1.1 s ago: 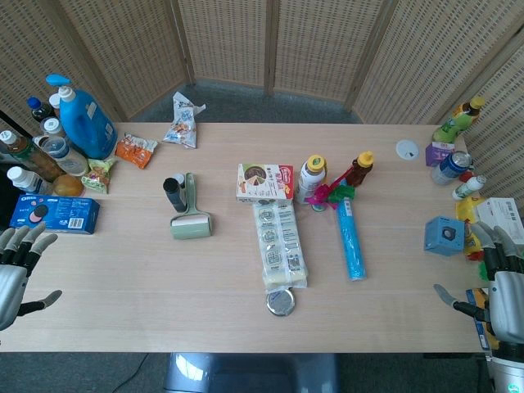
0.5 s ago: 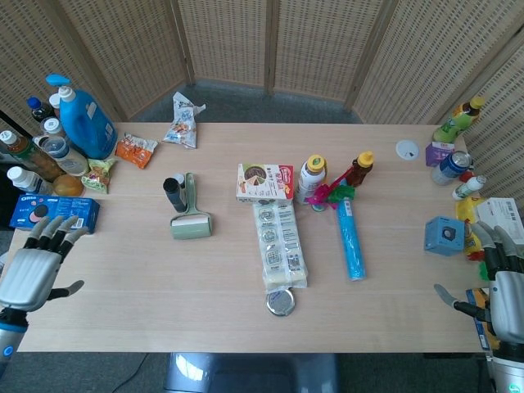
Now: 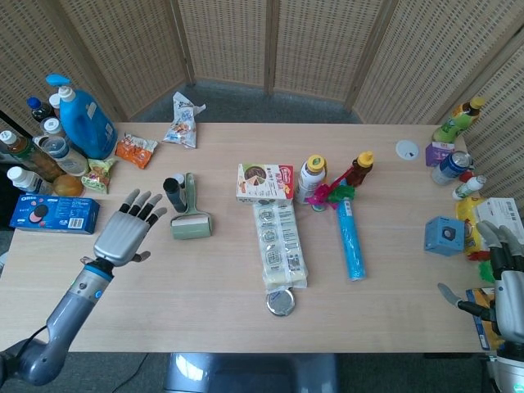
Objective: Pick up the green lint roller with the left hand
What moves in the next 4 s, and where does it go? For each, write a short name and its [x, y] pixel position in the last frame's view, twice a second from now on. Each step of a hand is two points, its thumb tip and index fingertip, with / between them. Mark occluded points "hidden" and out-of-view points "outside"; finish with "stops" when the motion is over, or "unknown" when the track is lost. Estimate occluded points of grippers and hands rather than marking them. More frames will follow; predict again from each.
green lint roller: [191, 214] [191, 214] [191, 214] [191, 214] [191, 215] [210, 215] [217, 213] [217, 201] [215, 195]
white and red snack box: [265, 183] [265, 183] [265, 183] [265, 183] [265, 183] [265, 183] [270, 179] [280, 177] [288, 183]
long white printed packet: [280, 245] [280, 245] [280, 245] [280, 245] [280, 245] [280, 245] [278, 241] [273, 233] [269, 231]
left robot hand: [149, 254]/[165, 210] [176, 245]/[193, 207] [192, 239]/[207, 208] [199, 236]/[213, 210] [202, 234]/[214, 214] [210, 233]/[223, 211] [212, 226]/[225, 202] [203, 218]/[216, 193] [195, 214]/[206, 188]
right robot hand: [439, 284]/[477, 223] [443, 282]/[483, 222] [447, 281]/[489, 221] [450, 281]/[493, 220] stops

